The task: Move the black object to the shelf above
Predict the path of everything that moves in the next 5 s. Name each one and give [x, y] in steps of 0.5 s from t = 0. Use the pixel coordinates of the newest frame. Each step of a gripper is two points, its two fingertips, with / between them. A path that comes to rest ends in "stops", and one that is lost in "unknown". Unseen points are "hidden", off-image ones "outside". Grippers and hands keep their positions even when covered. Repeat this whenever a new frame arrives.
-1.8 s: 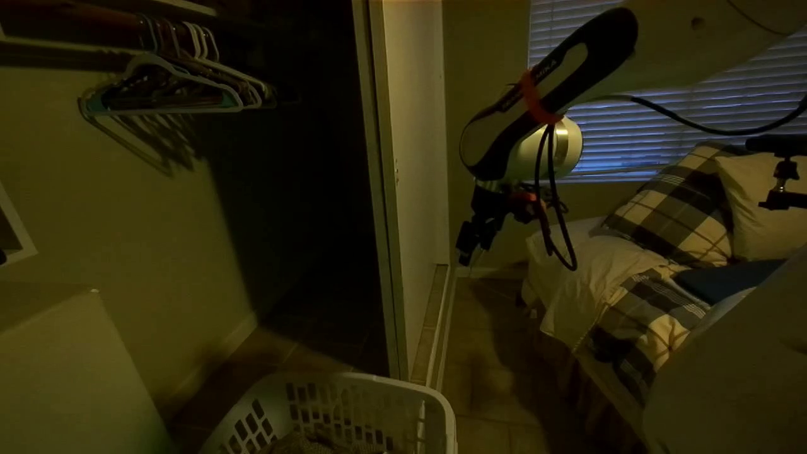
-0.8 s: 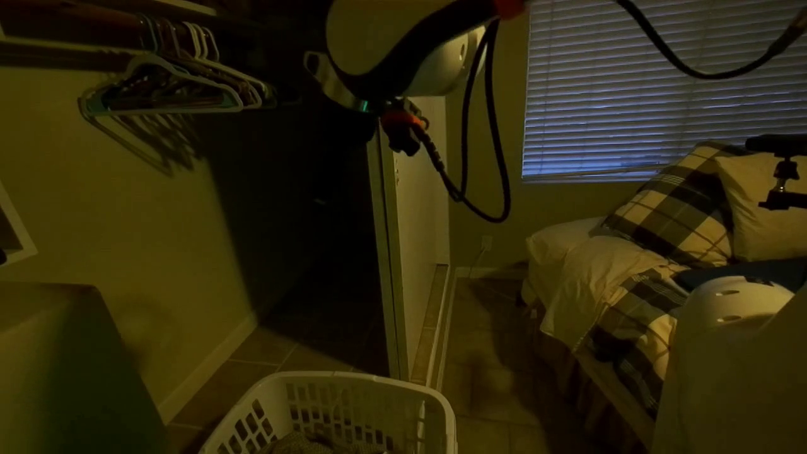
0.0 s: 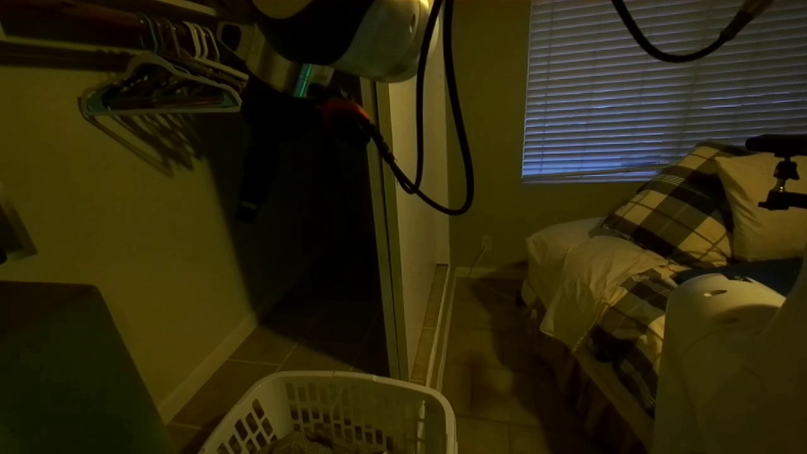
gripper: [254, 185]/[246, 217] [237, 182]/[231, 216] [98, 175]/[96, 217] [34, 194]/[34, 238] [6, 217]/outside outside outside outside outside outside outside

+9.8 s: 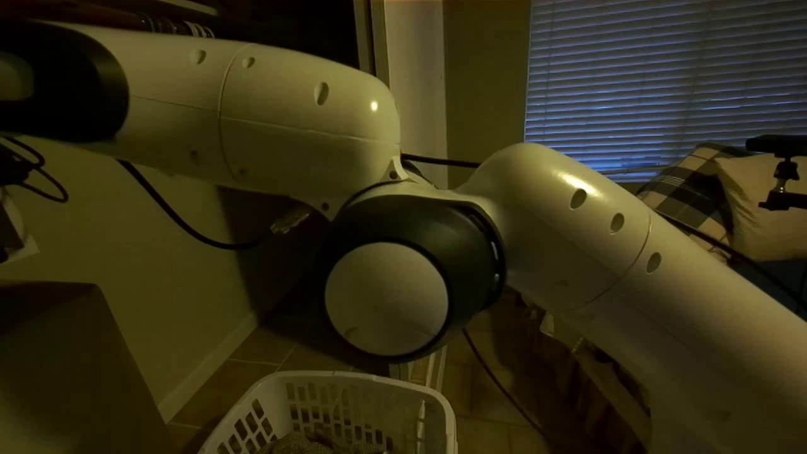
gripper: outside outside outside outside outside [10, 265]/outside [90, 221]/[60, 246] [85, 194]/[54, 216] [40, 147]/[2, 164] outside outside

